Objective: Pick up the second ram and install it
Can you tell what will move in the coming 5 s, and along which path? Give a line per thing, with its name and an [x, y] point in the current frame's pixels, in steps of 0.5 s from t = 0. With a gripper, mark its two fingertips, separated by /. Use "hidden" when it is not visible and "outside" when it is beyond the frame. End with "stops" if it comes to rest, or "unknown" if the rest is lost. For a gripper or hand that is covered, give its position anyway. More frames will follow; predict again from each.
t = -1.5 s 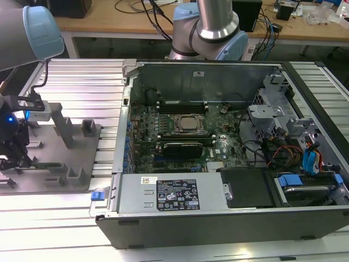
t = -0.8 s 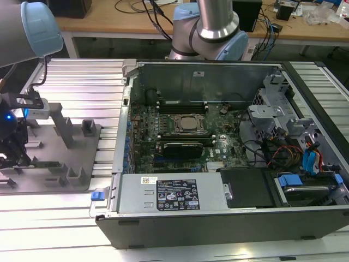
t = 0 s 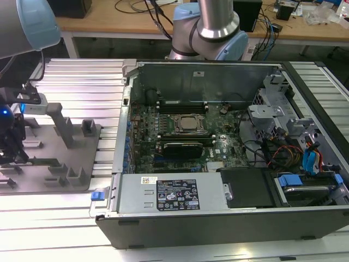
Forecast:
green RAM stick: [29, 162] [27, 160] [25, 157] [24, 154] [22, 152] [20, 149] [17, 146] [14, 140] [12, 134] [11, 128] [10, 121]
gripper: [22, 170]/[22, 170] [20, 167]/[20, 167] [18, 165]/[18, 165] [16, 162]/[16, 162] [14, 160]/[14, 160] [11, 156]/[11, 156] [8, 153]/[8, 153] [4, 148]/[4, 148] outside outside outside

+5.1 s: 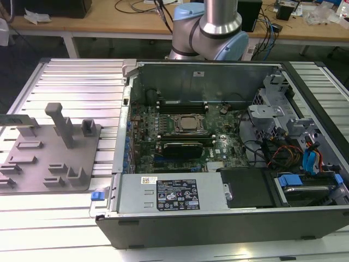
green RAM stick: [10, 120] [8, 110] [7, 102] [6, 98] [5, 92] [6, 88] [9, 88] [15, 88] [26, 88] [41, 88] [61, 88]
gripper: outside outside outside outside outside outside outside [3, 96]/[3, 96] [20, 96]/[20, 96] [38, 95]/[38, 95] [59, 95]/[59, 95]

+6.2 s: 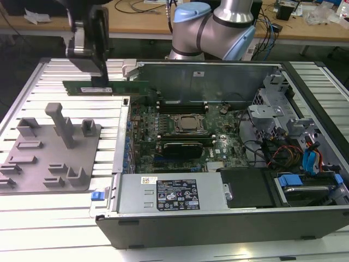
green RAM stick: [106, 88] [125, 88] [144, 88] [159, 88] [174, 88] [187, 88] [193, 90] [193, 93] [193, 97] [193, 99] [193, 103]
gripper: [103, 95]/[103, 95] [124, 95]/[124, 95] [137, 94]/[137, 94] [152, 94]/[152, 94] [170, 94]/[170, 94] [183, 94]/[183, 94] [187, 95]/[187, 95] [187, 100]/[187, 100] [187, 102]/[187, 102] [188, 104]/[188, 104] [188, 108]/[188, 108]

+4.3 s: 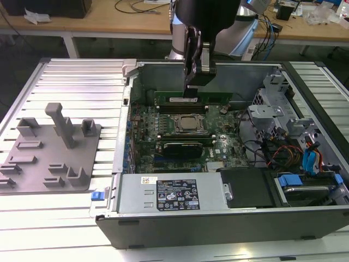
green RAM stick: [193, 98] [193, 101] [193, 104] [193, 105] [191, 104] [190, 101] [189, 99] [188, 99] [187, 104] [187, 108] [186, 111]
gripper: [188, 103]/[188, 103] [188, 106]/[188, 106] [188, 110]/[188, 110] [187, 110]/[187, 110] [186, 109]/[186, 109] [185, 106]/[185, 106] [183, 102]/[183, 102] [182, 105]/[182, 105] [182, 110]/[182, 110] [181, 114]/[181, 114] [181, 117]/[181, 117]

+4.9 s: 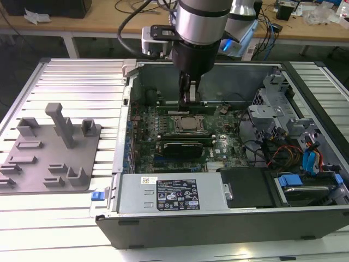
green RAM stick: [187, 111] [186, 113] [186, 117] [186, 121] [186, 122] [185, 124] [185, 125] [185, 125] [185, 126] [185, 128] [186, 130]
gripper: [181, 117]/[181, 117] [181, 119]/[181, 119] [180, 123]/[180, 123] [180, 125]/[180, 125] [181, 128]/[181, 128] [181, 130]/[181, 130] [181, 130]/[181, 130] [181, 130]/[181, 130] [181, 131]/[181, 131] [180, 134]/[180, 134] [181, 135]/[181, 135]

